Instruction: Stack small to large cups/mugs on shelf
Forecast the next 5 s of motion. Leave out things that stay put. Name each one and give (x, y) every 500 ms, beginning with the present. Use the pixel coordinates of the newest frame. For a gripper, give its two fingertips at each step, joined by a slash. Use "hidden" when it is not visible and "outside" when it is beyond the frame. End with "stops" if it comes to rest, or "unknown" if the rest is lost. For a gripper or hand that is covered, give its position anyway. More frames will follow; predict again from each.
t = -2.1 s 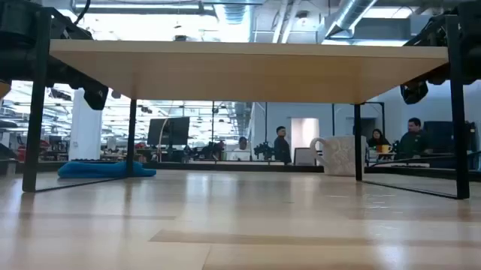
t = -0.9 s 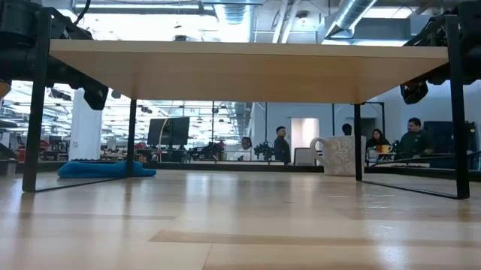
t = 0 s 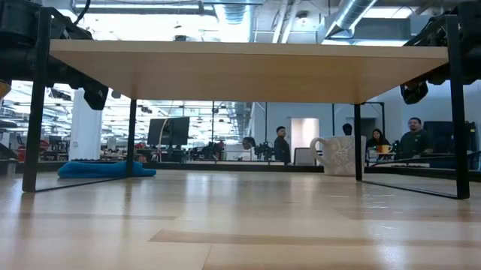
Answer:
robot's left gripper: (132, 74)/(132, 74) (132, 74)/(132, 74) (133, 75)/(133, 75) (134, 77)/(134, 77) (135, 79)/(135, 79) (134, 62)/(134, 62) (134, 58)/(134, 58) (134, 65)/(133, 57) (127, 47)/(126, 34) (102, 35)/(103, 22) (115, 6)/outside

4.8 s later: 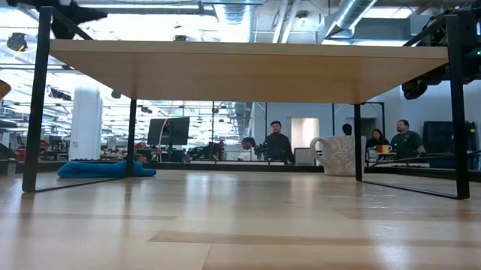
robot's left gripper: (111, 15)/outside outside outside outside outside outside outside stops

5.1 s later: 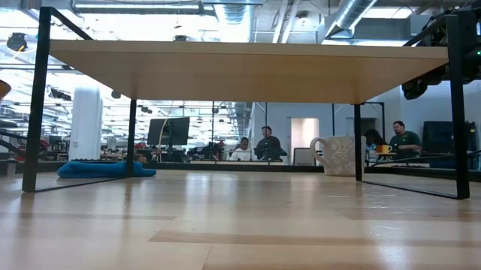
large yellow mug: (3, 89) (3, 89) (3, 89) (3, 91) (5, 108) (8, 124) (10, 115) (8, 80) (7, 45) (10, 31) (20, 16)
wooden shelf with black legs: (248, 79) (248, 79) (248, 79) (248, 79) (248, 79) (250, 79) (251, 79) (251, 79) (251, 79) (257, 81) (262, 82)

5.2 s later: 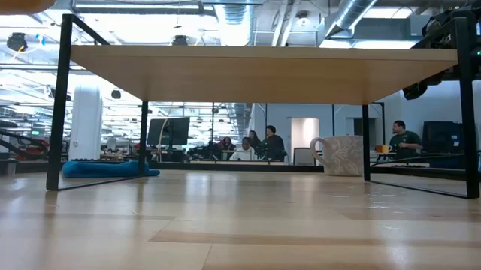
large yellow mug: (24, 5) hidden hidden (181, 21) (183, 21) (179, 21) (175, 22) (176, 22) (177, 22) (179, 22) (183, 22)
robot's left gripper: outside outside outside outside (145, 0)/outside (141, 1)/outside (134, 12)/(147, 9) (128, 14)/(144, 11) (128, 15)/(144, 11) (130, 16)/(146, 12) (123, 15)/(150, 10)

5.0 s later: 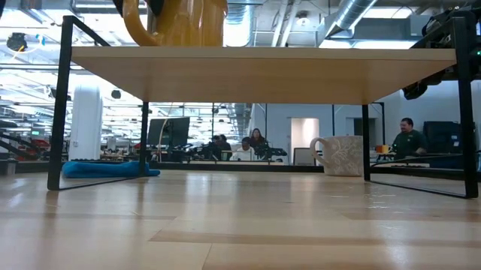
large yellow mug: (183, 22) (187, 22) (191, 22) (193, 22) stops
robot's left gripper: (123, 15)/(150, 10) (137, 10)/(167, 1) (153, 14)/(182, 5) (164, 9)/outside (172, 10)/outside (164, 15)/(193, 5) (162, 10)/(192, 0) outside outside outside outside
robot's right gripper: (380, 64)/(377, 69) (380, 64)/(377, 69) (380, 64)/(377, 69) (380, 64)/(377, 69) (380, 64)/(377, 69) (380, 64)/(377, 69) (380, 64)/(377, 69) (380, 64)/(377, 69) (380, 64)/(377, 69) (380, 64)/(377, 69) (383, 32)/(381, 39)

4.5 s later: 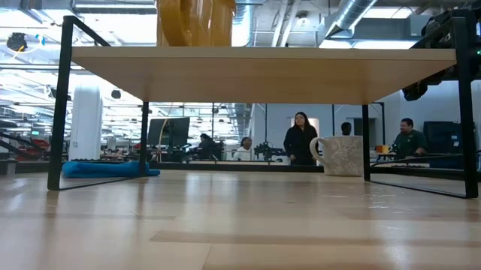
robot's left gripper: outside outside outside outside (89, 7)/outside (98, 24)/(89, 5) (89, 7)/outside (94, 3)/outside (123, 22)/(111, 0) (132, 47)/(127, 31) (138, 46)/(133, 30)
robot's right gripper: (380, 64)/(377, 69) (383, 32)/(381, 39) (384, 30)/(381, 37) (384, 29)/(382, 36) (384, 28)/(382, 36) (384, 31)/(381, 38) (383, 33)/(380, 40) stops

